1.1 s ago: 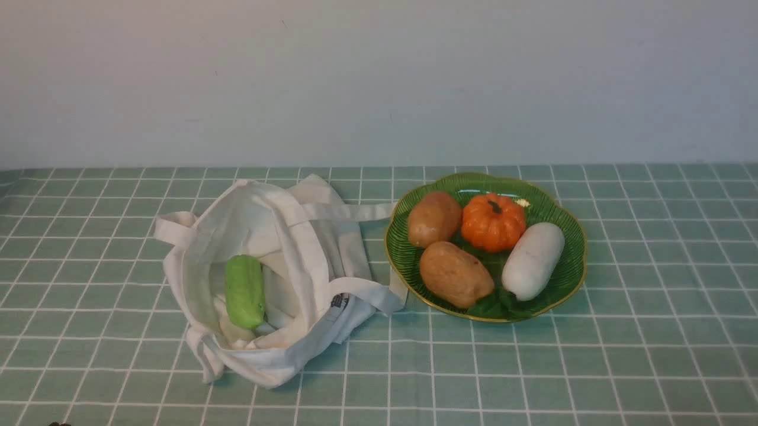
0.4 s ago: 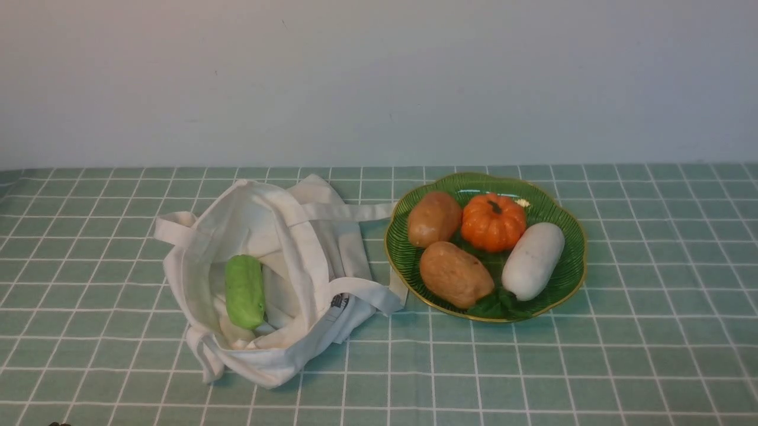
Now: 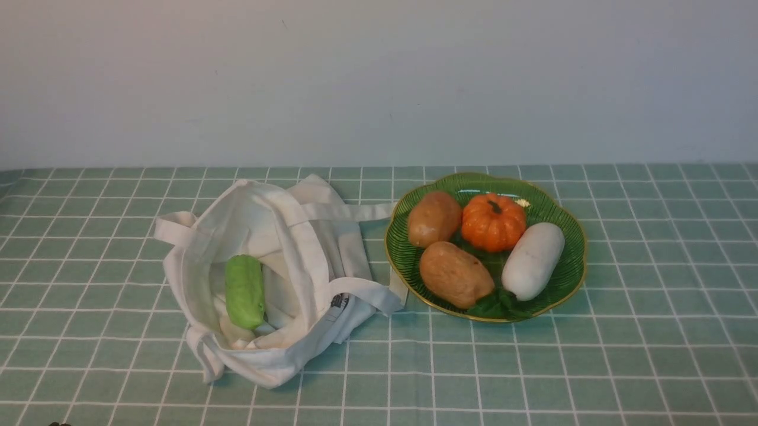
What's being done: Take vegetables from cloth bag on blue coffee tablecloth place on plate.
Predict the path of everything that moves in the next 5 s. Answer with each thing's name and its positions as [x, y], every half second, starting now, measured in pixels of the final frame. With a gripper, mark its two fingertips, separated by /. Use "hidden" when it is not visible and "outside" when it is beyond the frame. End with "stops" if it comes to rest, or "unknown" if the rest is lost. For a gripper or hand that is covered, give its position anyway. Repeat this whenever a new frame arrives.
green cucumber-like gourd: [245, 291] [245, 291] [245, 291] [245, 291] [245, 291] [245, 291] [245, 291] [245, 291] [266, 277] [292, 260] [319, 243]
robot's left gripper: outside outside outside [130, 418]/[130, 418] outside [162, 346]/[165, 345] [212, 290]/[249, 285] [227, 288]/[266, 287] [224, 296]/[266, 298] [196, 269]/[231, 277] [301, 238]/[335, 242]

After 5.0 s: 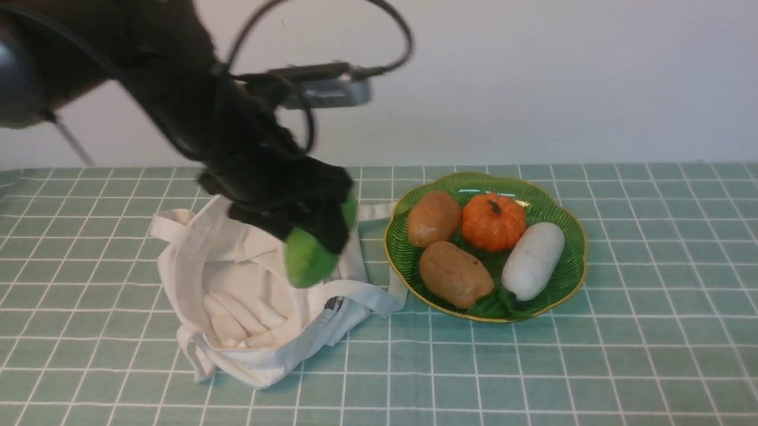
green cucumber-like gourd: [319, 243] [451, 236] [470, 240] [489, 244] stops
robot's left gripper: [301, 238]/[335, 242] [463, 232]/[498, 237] [454, 232]/[504, 231] [459, 159]/[509, 158] [492, 66]/[492, 66] [293, 229]/[293, 229] [196, 358]/[196, 358] outside [148, 404]/[148, 404] [46, 412]/[46, 412] outside

